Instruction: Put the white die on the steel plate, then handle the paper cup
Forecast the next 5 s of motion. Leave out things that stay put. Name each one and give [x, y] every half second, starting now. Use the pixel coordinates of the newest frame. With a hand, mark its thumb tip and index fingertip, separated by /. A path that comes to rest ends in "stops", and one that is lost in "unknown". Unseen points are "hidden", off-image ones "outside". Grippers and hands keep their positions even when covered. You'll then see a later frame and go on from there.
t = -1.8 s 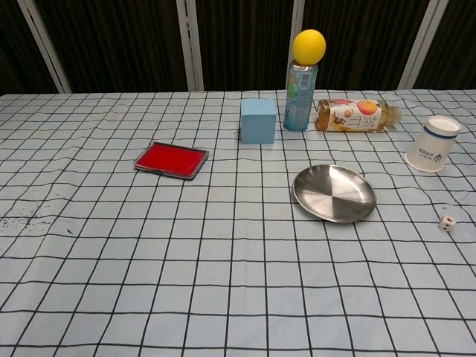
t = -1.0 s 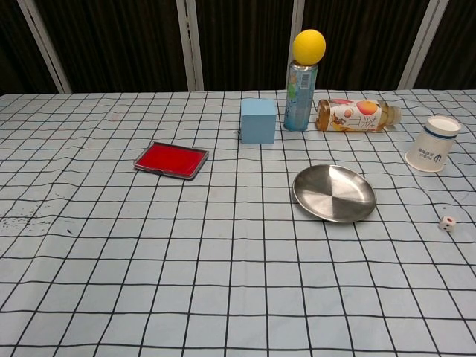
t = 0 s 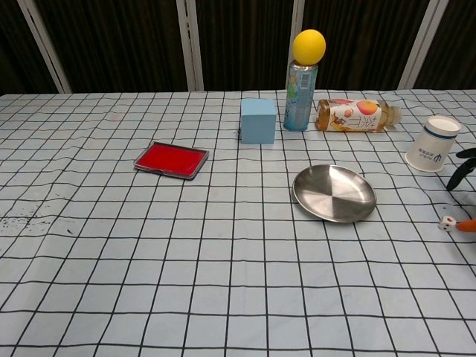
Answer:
small white die: [447, 223] [447, 223] [447, 223] [447, 223] [447, 223] [448, 223] [447, 221] [447, 221] [448, 222] [454, 206] [455, 148]
robot hand with orange thumb tip: [457, 226]/[448, 188] [454, 230]/[452, 203] [451, 233]/[454, 213] [448, 232]/[451, 214] [442, 231]/[447, 214] [448, 230]/[456, 215] [446, 225]/[459, 213] [443, 227]/[448, 212] [443, 229]/[449, 214] [448, 212]/[457, 199] [448, 157]/[458, 141]

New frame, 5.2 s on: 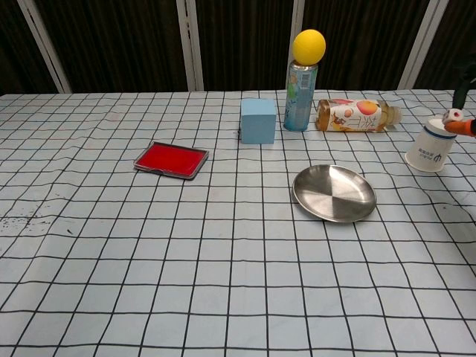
small white die: [453, 118] [362, 146] [346, 178] [339, 189] [339, 193] stops
robot hand with orange thumb tip: [445, 127]/[457, 109] [358, 153]/[364, 138] [342, 185]/[347, 171] [335, 196]/[341, 181] [338, 204]/[333, 175] [361, 143]/[359, 106] [430, 127]/[428, 65] [440, 137]/[433, 80] [441, 147]/[430, 109] [438, 145]/[427, 109] [444, 144]/[434, 111]

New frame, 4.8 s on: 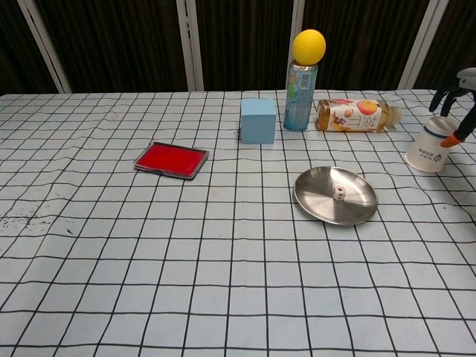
white paper cup with blue stripe: [433, 144] [433, 144] [433, 144] [433, 144] [434, 143] [424, 134] [387, 130] [354, 155] [338, 175] [321, 173] [342, 180]
robot hand with orange thumb tip: [442, 145]/[431, 111] [448, 141]/[438, 112] [443, 143]/[435, 115] [440, 145]/[434, 117] [439, 143]/[436, 115] [429, 134]/[426, 105] [395, 130]/[389, 96] [362, 155]/[353, 121] [346, 176]/[336, 143] [329, 175]/[321, 142] [351, 182]/[338, 149]

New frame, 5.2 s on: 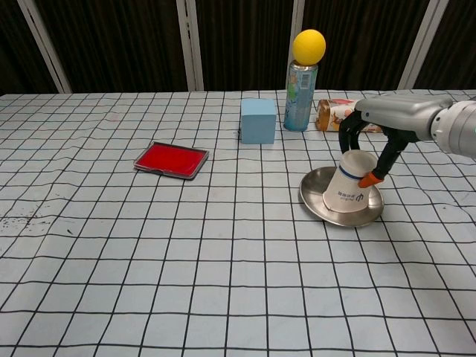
round steel plate: [341, 196] [331, 216] [327, 190] [324, 196] [319, 200] [319, 197] [316, 199] [310, 206] [304, 208] stops
white paper cup with blue stripe: [351, 182] [323, 199] [341, 171] [341, 195] [313, 187] [316, 179] [326, 186] [319, 188] [318, 165] [377, 142] [397, 154]
robot hand with orange thumb tip: [359, 184]/[345, 152] [332, 199]/[318, 166] [350, 173]/[341, 141] [356, 208]/[339, 175] [328, 201]/[313, 166] [331, 193]/[316, 159] [345, 201]/[325, 167] [337, 206]/[318, 170] [334, 182]/[319, 146] [395, 157]/[376, 125] [416, 165]/[392, 131]

